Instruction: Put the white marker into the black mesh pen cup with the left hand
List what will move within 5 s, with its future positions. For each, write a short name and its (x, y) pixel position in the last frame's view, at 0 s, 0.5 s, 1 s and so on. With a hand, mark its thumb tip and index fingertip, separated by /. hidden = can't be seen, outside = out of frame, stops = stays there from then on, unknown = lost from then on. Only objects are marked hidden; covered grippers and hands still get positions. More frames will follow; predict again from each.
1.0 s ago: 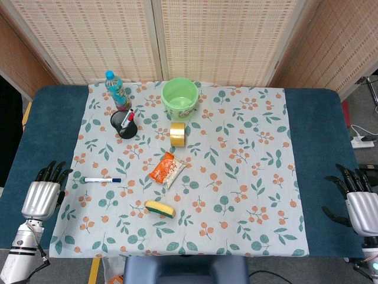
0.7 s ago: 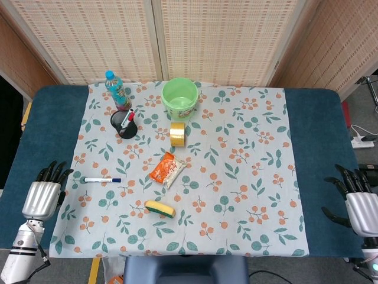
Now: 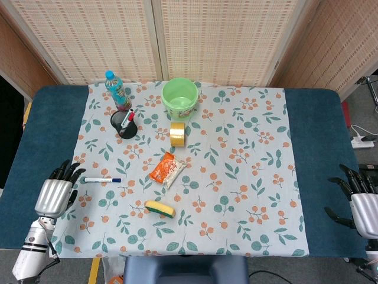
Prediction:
white marker with blue cap: (102, 180) (102, 180) (102, 180) (103, 180) (103, 180) (102, 180) (100, 178) (99, 162) (108, 131) (120, 115) (124, 117)
left hand: (76, 191)/(86, 170) (109, 185)/(119, 169) (107, 182)/(114, 169) (109, 184)/(116, 173) (111, 183)/(118, 173) (109, 182)/(114, 176) (108, 181)/(113, 175) (108, 164)/(112, 159) (117, 135)/(119, 129) (125, 117)/(127, 110) (128, 117)/(131, 109)
right hand: (325, 208)/(328, 179) (327, 207)/(330, 178) (327, 206)/(330, 178) (327, 206)/(330, 178) (328, 205)/(333, 177) (328, 206)/(333, 177) (329, 205)/(334, 177) (330, 205)/(333, 176) (330, 205)/(334, 176) (332, 203)/(337, 175) (333, 202)/(338, 174)

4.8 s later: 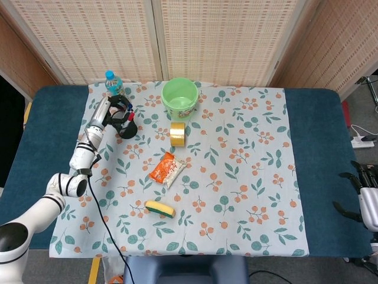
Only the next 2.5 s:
white marker with blue cap: (125, 115) (123, 121) (123, 125) stops
left hand: (129, 114)/(131, 107) (128, 121)/(130, 112) (126, 116)/(125, 87) (100, 140)/(110, 122) (51, 194)/(60, 177) (37, 195)/(45, 177)
right hand: (333, 202)/(338, 175) (333, 202)/(338, 174) (331, 202)/(337, 175) (320, 207)/(321, 179) (314, 211)/(314, 183) (313, 211)/(314, 183)

